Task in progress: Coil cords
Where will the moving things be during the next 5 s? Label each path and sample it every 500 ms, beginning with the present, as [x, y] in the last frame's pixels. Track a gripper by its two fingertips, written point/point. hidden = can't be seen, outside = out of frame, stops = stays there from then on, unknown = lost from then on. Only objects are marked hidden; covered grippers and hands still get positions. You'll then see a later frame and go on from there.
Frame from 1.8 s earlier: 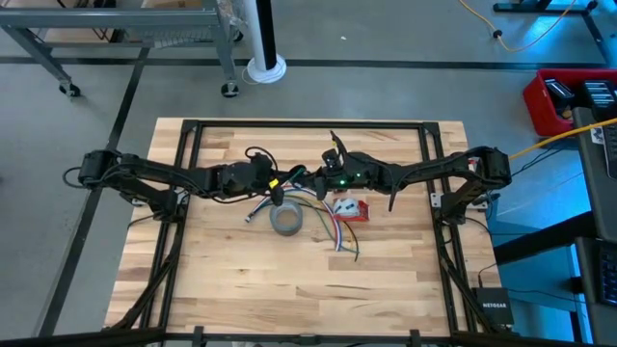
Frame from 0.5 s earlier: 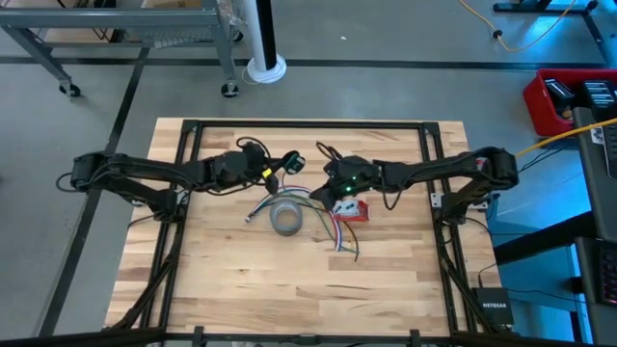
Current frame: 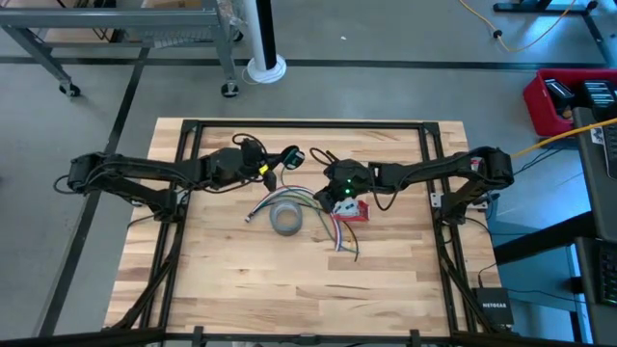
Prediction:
robot's right gripper: [314, 198]/[316, 196] [317, 199]/[319, 197] [321, 194]/[324, 191] [315, 200]/[318, 198] [311, 202]/[313, 200] [305, 205]/[307, 203] [306, 207]/[307, 206] [307, 199]/[307, 198] [316, 172]/[316, 172] [315, 156]/[315, 156] [316, 158]/[316, 158]

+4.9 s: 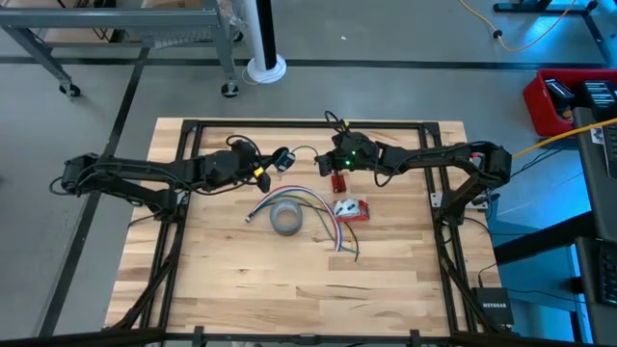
black spool of green wire: [283, 159] [281, 166] [279, 174] [282, 175] [288, 172] [297, 166] [300, 163] [303, 162] [303, 164] [301, 165] [299, 167]
robot's left gripper: [275, 157]/[275, 157] [272, 164]/[272, 164] [271, 172]/[271, 172] [273, 179]/[273, 179] [281, 171]/[281, 171] [289, 164]/[289, 164] [292, 161]/[292, 161] [294, 160]/[294, 160] [295, 162]/[295, 162] [294, 164]/[294, 164] [291, 165]/[291, 165]
robot's right gripper: [316, 158]/[316, 158] [316, 156]/[316, 156] [316, 152]/[316, 151] [306, 148]/[306, 148] [298, 164]/[299, 164] [295, 180]/[295, 180] [293, 189]/[293, 189] [292, 192]/[293, 192] [297, 193]/[297, 192] [299, 191]/[299, 191] [301, 187]/[302, 187]

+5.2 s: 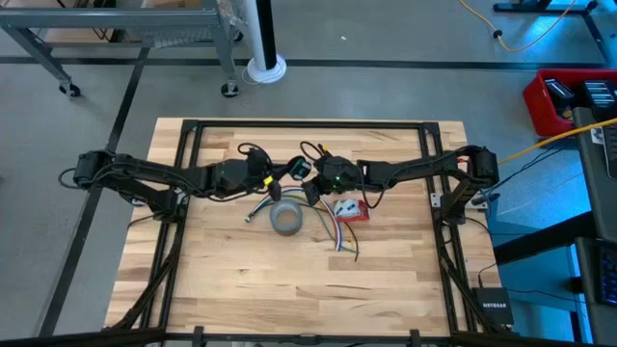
black spool of green wire: [299, 168] [298, 172] [296, 177] [294, 183] [291, 187] [288, 190] [287, 192] [287, 192] [287, 191] [291, 186] [295, 182]
robot's left gripper: [291, 167]/[291, 167] [289, 171]/[289, 171] [289, 176]/[289, 176] [286, 182]/[286, 182] [282, 185]/[282, 185] [280, 189]/[280, 189] [281, 189]/[281, 189] [278, 191]/[278, 191] [279, 188]/[279, 188] [285, 185]/[285, 185] [288, 182]/[288, 182]
robot's right gripper: [303, 185]/[303, 185] [305, 185]/[305, 185] [305, 185]/[305, 184] [305, 183]/[305, 183] [304, 187]/[304, 187] [303, 189]/[303, 189] [298, 189]/[298, 189] [300, 194]/[300, 194] [294, 191]/[295, 190] [291, 186]/[291, 186] [290, 186]/[291, 186]

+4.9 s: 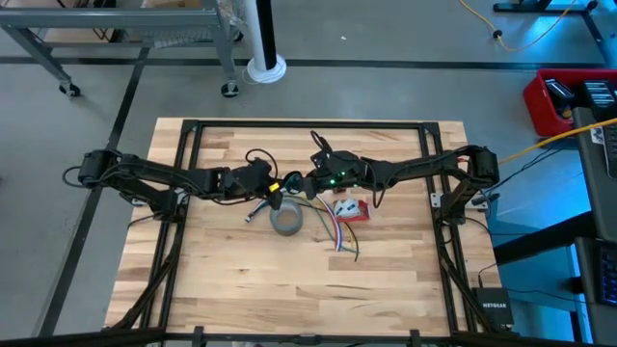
black spool of green wire: [294, 183] [297, 179] [298, 178] [297, 179] [288, 172] [286, 171] [288, 164] [290, 162] [292, 170] [285, 175] [281, 182]
robot's left gripper: [288, 182]/[288, 182] [289, 179]/[289, 179] [290, 177]/[290, 177] [290, 178]/[290, 178] [282, 173]/[282, 173] [279, 171]/[279, 171] [281, 168]/[281, 168] [281, 161]/[281, 161] [283, 168]/[283, 168] [276, 175]/[276, 175] [274, 180]/[274, 180]
robot's right gripper: [290, 186]/[291, 186] [290, 187]/[291, 185] [289, 187]/[292, 185] [290, 188]/[292, 186] [303, 192]/[305, 190] [321, 201]/[323, 198] [325, 203]/[327, 201] [321, 203]/[324, 200] [309, 191]/[311, 189] [303, 184]/[304, 183] [297, 172]/[296, 170]

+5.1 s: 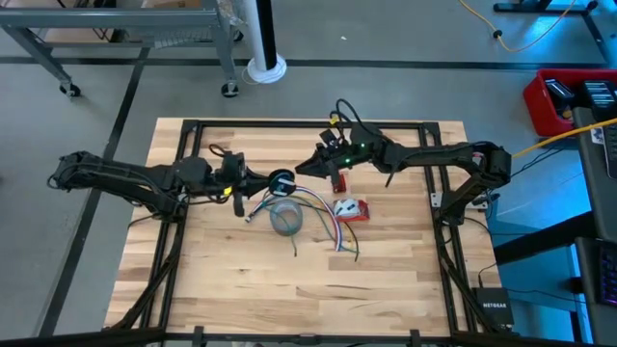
black spool of green wire: [281, 183] [281, 182] [282, 182] [286, 183] [286, 183] [286, 184] [288, 190] [294, 199] [308, 211] [311, 216] [315, 221]
robot's left gripper: [274, 180]/[274, 180] [274, 179]/[274, 179] [274, 180]/[274, 180] [279, 182]/[279, 182] [278, 183]/[278, 183] [277, 182]/[277, 184] [275, 173]/[276, 178] [278, 176]/[279, 181] [291, 196]/[292, 200] [300, 204]/[301, 208] [310, 208]/[310, 212]
robot's right gripper: [296, 171]/[296, 169] [295, 181]/[293, 178] [295, 178]/[293, 175] [295, 176]/[293, 174] [294, 176]/[294, 176] [294, 177]/[294, 177] [294, 179]/[294, 179] [302, 195]/[302, 195] [312, 202]/[312, 202] [320, 214]/[320, 214] [320, 214]/[320, 214]

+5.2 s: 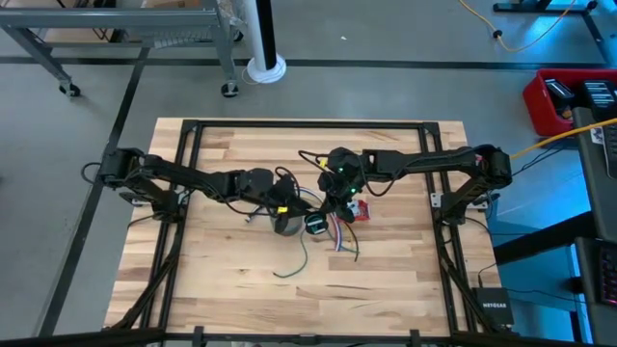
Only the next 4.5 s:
black spool of green wire: [316, 223] [315, 223] [313, 221] [312, 206] [306, 181] [297, 160] [277, 153] [280, 168] [294, 182] [288, 180]
robot's left gripper: [311, 208]/[311, 212] [311, 211]/[311, 215] [311, 212]/[311, 213] [313, 202]/[313, 202] [307, 174]/[307, 174] [289, 153]/[289, 153] [267, 147]/[267, 147] [268, 169]/[268, 169] [280, 175]/[280, 175] [275, 173]/[275, 173]
robot's right gripper: [320, 214]/[320, 214] [319, 214]/[319, 214] [317, 213]/[317, 213] [310, 202]/[310, 200] [319, 176]/[319, 174] [319, 179]/[319, 177] [320, 165]/[320, 163] [309, 162]/[309, 160] [298, 168]/[297, 166] [298, 172]/[297, 170]

